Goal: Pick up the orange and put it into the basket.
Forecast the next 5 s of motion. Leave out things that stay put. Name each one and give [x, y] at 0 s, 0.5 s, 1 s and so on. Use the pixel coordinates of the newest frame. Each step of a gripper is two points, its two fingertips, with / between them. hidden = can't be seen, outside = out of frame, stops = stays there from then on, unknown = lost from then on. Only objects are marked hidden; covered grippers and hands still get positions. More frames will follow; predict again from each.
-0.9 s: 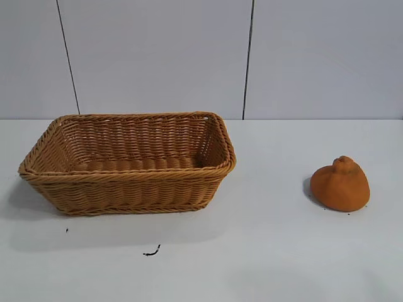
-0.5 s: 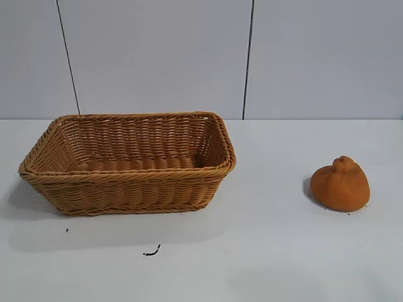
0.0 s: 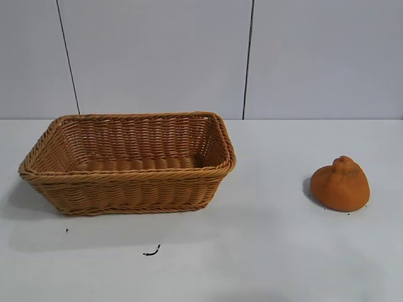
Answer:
orange with knobby top: [340, 185] [340, 185] [340, 185] [339, 184] [341, 179] [347, 122] [314, 76] [236, 110] [159, 144] [155, 156] [157, 165]
black robot gripper: outside outside [347, 128]/[400, 131] [334, 167]/[388, 171] [337, 182]/[375, 180] [350, 124]/[370, 114] [314, 79]/[336, 68] [237, 114]/[255, 105] [159, 149]/[175, 141] [157, 110]/[195, 103] [175, 73]/[233, 68]

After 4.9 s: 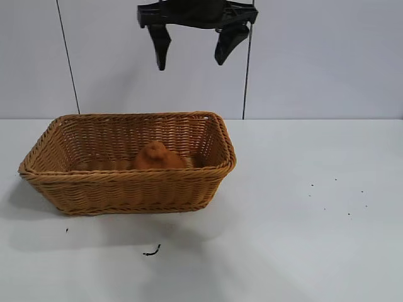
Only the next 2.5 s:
black robot gripper: [161, 70]/[220, 65] [246, 84]/[303, 83] [311, 95]/[367, 96] outside outside outside

